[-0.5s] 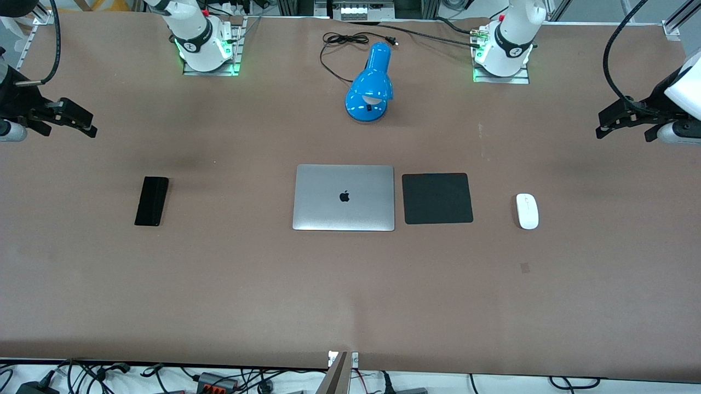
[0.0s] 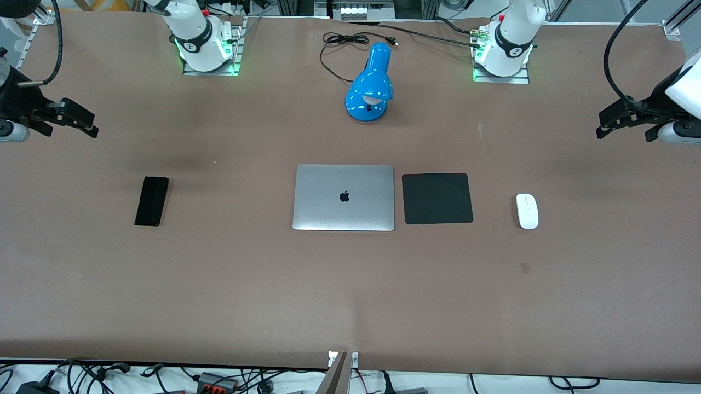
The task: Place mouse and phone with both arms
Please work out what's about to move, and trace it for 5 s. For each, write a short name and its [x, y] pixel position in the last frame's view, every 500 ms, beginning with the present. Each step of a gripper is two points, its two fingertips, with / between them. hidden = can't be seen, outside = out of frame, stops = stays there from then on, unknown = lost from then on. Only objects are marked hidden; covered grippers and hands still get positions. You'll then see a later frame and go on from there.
black phone: [152, 201] [152, 201] [152, 201] [152, 201] [152, 201] [152, 201] [152, 201] [152, 201] [151, 201] [151, 202] [180, 201]
white computer mouse: [527, 211] [527, 211] [527, 211] [527, 211] [527, 211] [525, 213] [494, 207] [458, 198] hidden [442, 201] [442, 201]
robot's left gripper: [599, 135]/[643, 138] [586, 146]/[627, 148] [553, 199]/[586, 199] [521, 214]/[551, 216] [515, 213]/[543, 215] [516, 213]/[535, 214] [489, 210]/[509, 212] [439, 200]/[458, 201] [430, 202]/[451, 203] [438, 207]/[469, 208] [502, 183]/[543, 188]
robot's right gripper: [52, 133]/[94, 134] [81, 152]/[119, 152] [108, 180]/[142, 180] [116, 195]/[147, 198] [131, 204]/[159, 207] [132, 203]/[159, 206] [134, 201]/[161, 205] [135, 201]/[162, 204] [138, 201]/[161, 204] [140, 201]/[161, 204] [164, 202]/[188, 203]

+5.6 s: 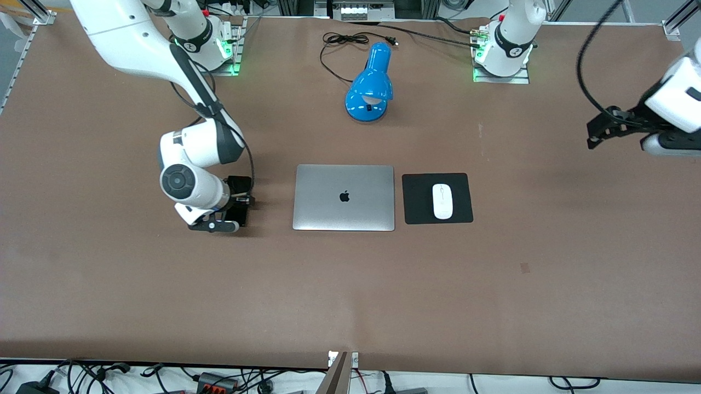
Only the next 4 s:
black phone: [237, 201] [260, 199] [268, 200] stops
robot's left gripper: [589, 145]/[637, 147] [575, 145]/[621, 147] [565, 150]/[610, 153] stops
robot's right gripper: [224, 203]/[247, 204] [246, 200]/[269, 201] [255, 202]/[277, 203] [250, 210]/[279, 211] [190, 208]/[226, 208] [94, 199]/[136, 201] [38, 191]/[83, 191] [42, 171]/[87, 171] [52, 149]/[95, 148]

